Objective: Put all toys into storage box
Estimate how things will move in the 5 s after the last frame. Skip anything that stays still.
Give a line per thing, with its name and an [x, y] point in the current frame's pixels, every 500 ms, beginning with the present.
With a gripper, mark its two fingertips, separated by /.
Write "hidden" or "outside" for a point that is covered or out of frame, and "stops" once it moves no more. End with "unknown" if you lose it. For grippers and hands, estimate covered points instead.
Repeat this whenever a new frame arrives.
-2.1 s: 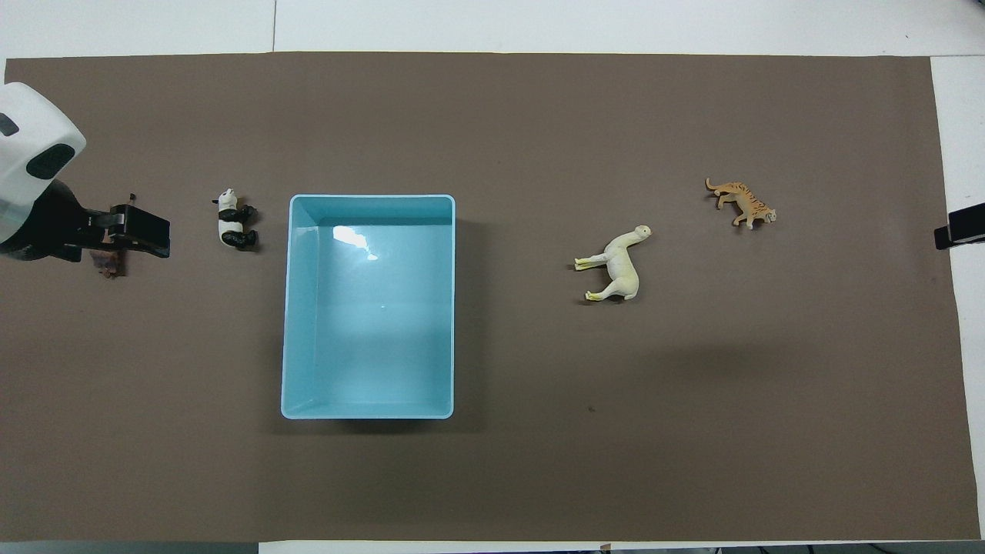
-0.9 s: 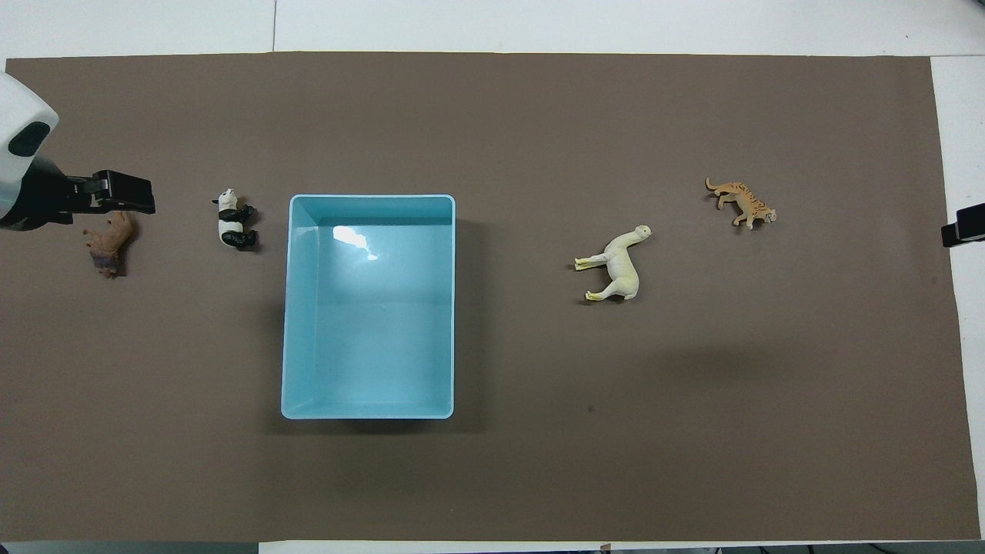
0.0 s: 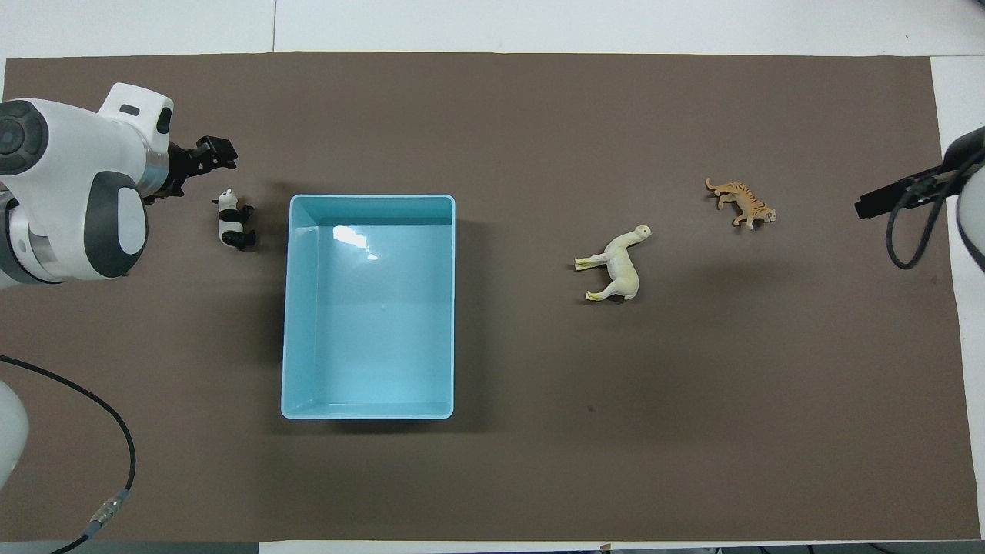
black and white toy panda: [234, 220] [234, 220] [234, 220] [233, 218] [230, 206] [264, 209] [330, 256] [341, 292] [340, 294] [340, 294] hidden
orange toy tiger: [743, 203] [743, 203] [743, 203] [743, 203] [743, 203] [745, 202] [744, 199] [725, 169] [548, 185] [413, 234] hidden
robot's left gripper: [227, 161]/[179, 187] [242, 184]/[198, 209] [240, 190]/[209, 207] [236, 195]/[213, 207] [210, 176]/[192, 185] [223, 176]/[201, 186] [346, 244]/[325, 254] [327, 232]/[266, 255] [126, 201]/[57, 204] [105, 223]/[44, 228] [118, 234]/[63, 248]
robot's right gripper: [932, 189]/[865, 209] [845, 168]/[790, 196] [783, 175]/[739, 207] [776, 177]/[736, 212] [769, 185]/[731, 220] [761, 190]/[742, 208] [757, 192]/[743, 204] [744, 168]/[726, 179] [555, 198]/[532, 204] [407, 258]/[385, 261] [416, 284]/[374, 281]

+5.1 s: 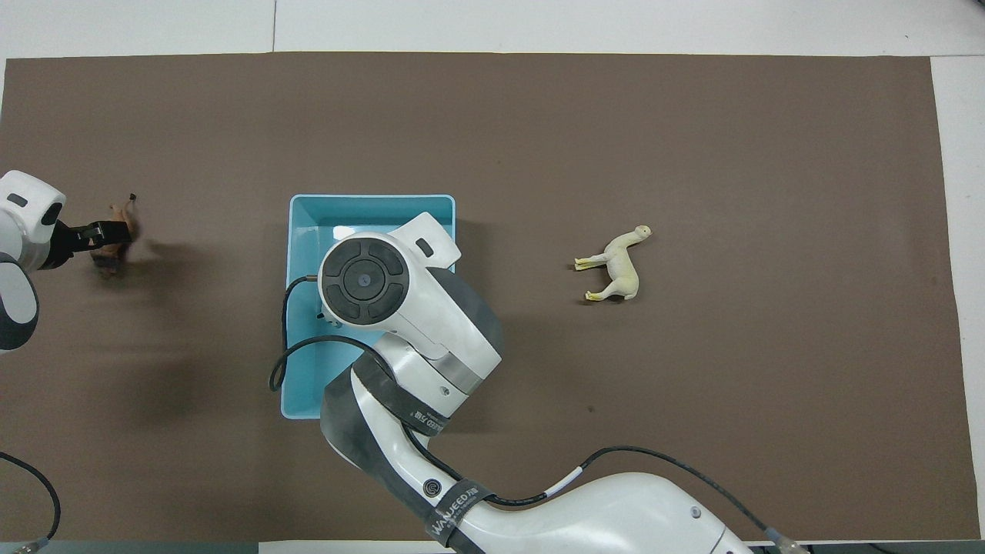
brown toy lion: [111, 242] [112, 241] [128, 220] [209, 210] [330, 255] [361, 280] stops
robot's left gripper: [122, 235]/[68, 250] [127, 253]/[83, 266] [114, 243]/[90, 250] [222, 216]/[195, 226] [351, 279]/[326, 290] [353, 265]/[295, 294] [219, 258]/[143, 276] [144, 264]/[60, 274] [149, 260]/[68, 269] stops
robot's right gripper: [423, 284]/[369, 277] [558, 186]/[493, 166] [669, 167]/[607, 158] [664, 215]/[606, 216] [644, 238]/[590, 245] [641, 247]/[588, 259] [639, 250]/[588, 263] [631, 261]/[581, 275] [626, 267]/[581, 280] [623, 265]/[600, 272] [622, 234]/[596, 241]

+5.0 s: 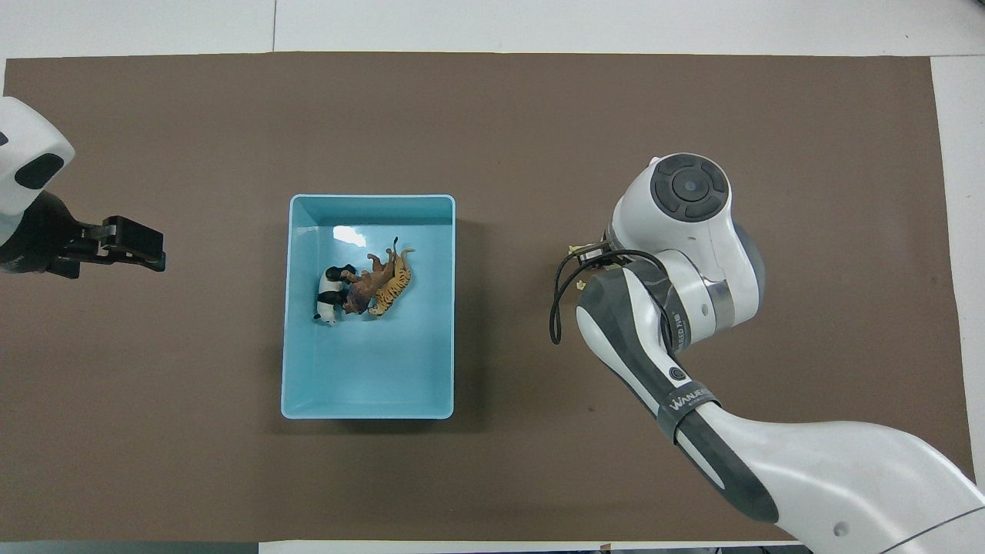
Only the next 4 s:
cream toy llama: [611, 254] [479, 243] [413, 269] [382, 298] [409, 311] stops
robot's right gripper: [617, 231]/[590, 238] [464, 242]/[433, 245] [388, 277]/[358, 280] [434, 256]/[369, 248] [685, 149]/[615, 141] [846, 127]/[773, 124] [950, 193]/[872, 194] outside/[926, 270] outside/[940, 254]

